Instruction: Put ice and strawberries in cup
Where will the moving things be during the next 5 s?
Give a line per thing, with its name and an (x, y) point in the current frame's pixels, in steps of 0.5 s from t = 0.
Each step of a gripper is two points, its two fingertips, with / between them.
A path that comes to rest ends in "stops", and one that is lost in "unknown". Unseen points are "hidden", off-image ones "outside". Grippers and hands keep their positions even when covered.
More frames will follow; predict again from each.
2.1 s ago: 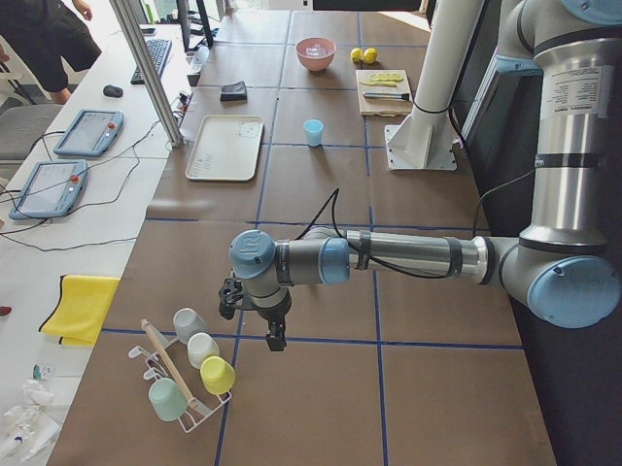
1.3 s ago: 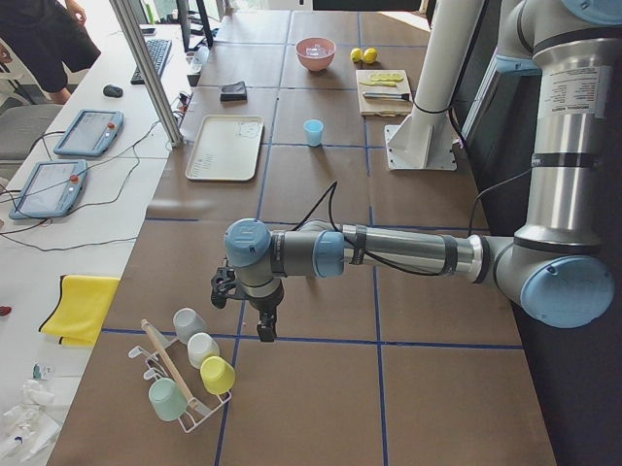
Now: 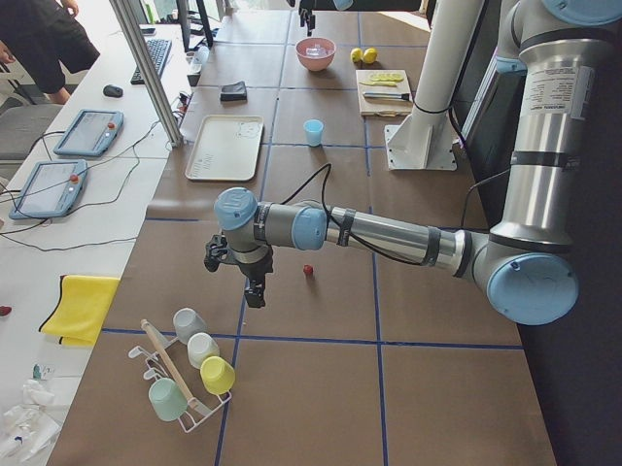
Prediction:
robot's right gripper: (310, 36)/(303, 28) (317, 45)/(310, 37) (322, 49)/(315, 41) (325, 49)/(317, 41) (324, 52)/(318, 45) (324, 54)/(317, 47) (323, 52)/(317, 45) (322, 51)/(317, 46) (320, 49)/(318, 47) (317, 42)/(316, 39) (311, 30)/(310, 28)

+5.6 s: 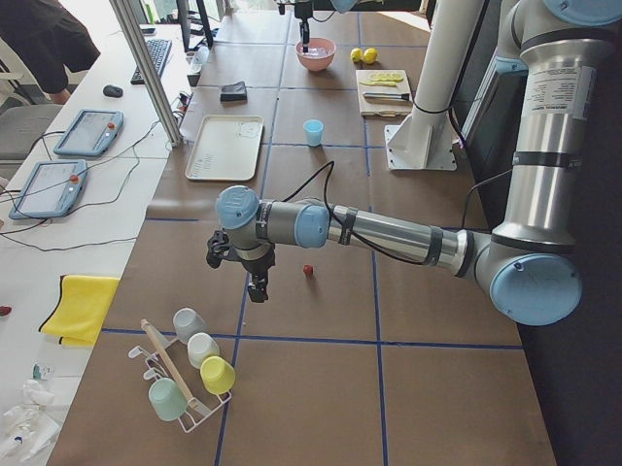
clear ice cube: (305, 52) (309, 87) (310, 105) (310, 116) hidden hidden hidden hidden hidden hidden hidden
robot's left gripper: (265, 298)/(272, 267) (265, 297)/(272, 265) (267, 296)/(274, 265) (268, 296)/(274, 265) (267, 295)/(274, 264) (268, 292)/(273, 261) (275, 278)/(279, 250) (278, 270)/(280, 242) stops
robot's right gripper: (306, 55)/(305, 53) (310, 88)/(309, 86) (306, 109)/(306, 107) (311, 120)/(310, 118) (313, 122)/(311, 117) (312, 110)/(312, 100) (307, 83)/(305, 71) (304, 60)/(299, 48) (309, 45)/(301, 35) (317, 45)/(309, 35) (319, 50)/(311, 40)

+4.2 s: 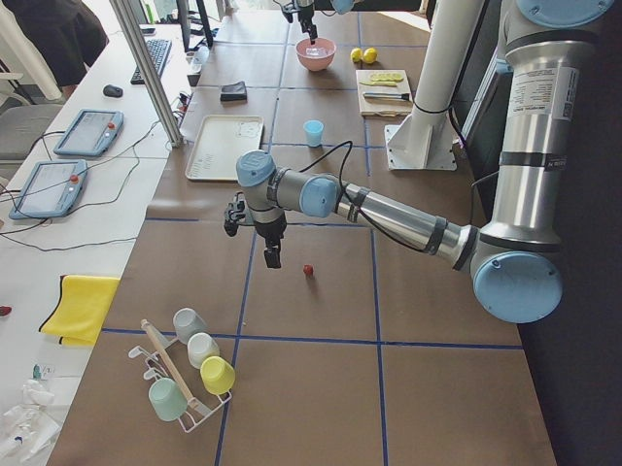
robot's right gripper: (313, 44)/(305, 34) (318, 46)/(310, 36) (319, 52)/(312, 42) (321, 55)/(313, 45) (322, 56)/(316, 48) (323, 56)/(317, 49) (321, 56)/(317, 50) (319, 54)/(315, 48) (319, 54)/(315, 49) (317, 52)/(315, 49) (318, 43)/(316, 40)

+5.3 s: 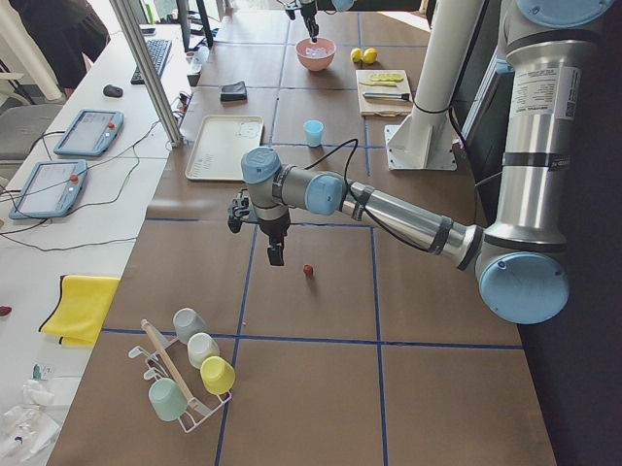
clear ice cube: (315, 42) (311, 68) (308, 94) (309, 110) (314, 118) hidden hidden hidden hidden hidden hidden
robot's right gripper: (315, 43)/(312, 40) (299, 53)/(298, 51) (302, 92)/(301, 89) (313, 116)/(312, 113) (316, 121)/(315, 118) (314, 121)/(313, 115) (305, 85)/(304, 75) (301, 56)/(298, 46) (308, 37)/(303, 27) (308, 42)/(302, 32) (309, 48)/(303, 39)

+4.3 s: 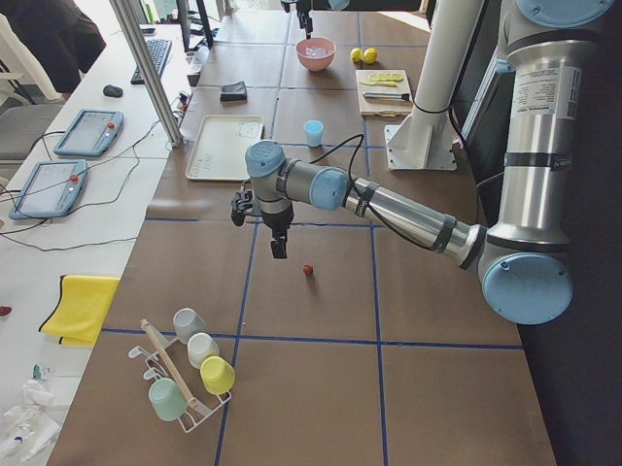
robot's right gripper: (309, 39)/(303, 29) (308, 46)/(302, 36) (312, 52)/(306, 43) (313, 55)/(307, 46) (313, 55)/(309, 48) (312, 55)/(308, 50) (312, 54)/(309, 50) (312, 54)/(309, 50) (312, 51)/(310, 48) (309, 46)/(307, 43) (302, 62)/(300, 59)

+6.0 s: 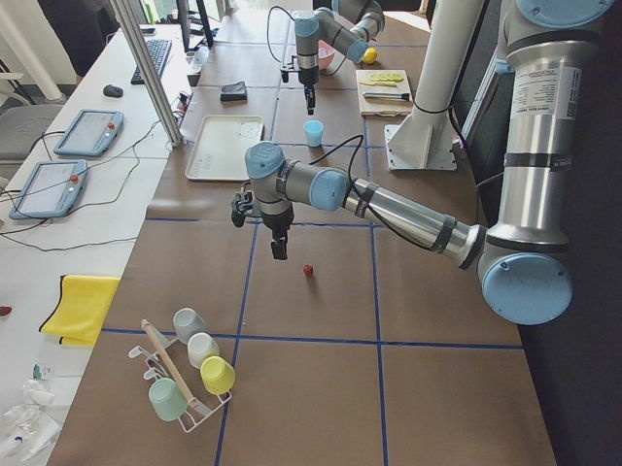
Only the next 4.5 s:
robot's left gripper: (284, 258)/(287, 230) (285, 254)/(288, 227) (285, 255)/(288, 228) (289, 252)/(292, 226) (304, 254)/(306, 233) (306, 266)/(307, 245) (308, 276)/(308, 255) (309, 281)/(309, 258) stops
robot's right gripper: (311, 115)/(309, 110) (308, 122)/(307, 118) (310, 123)/(309, 114) (314, 110)/(313, 98) (306, 85)/(303, 73) (303, 72)/(300, 62) stops

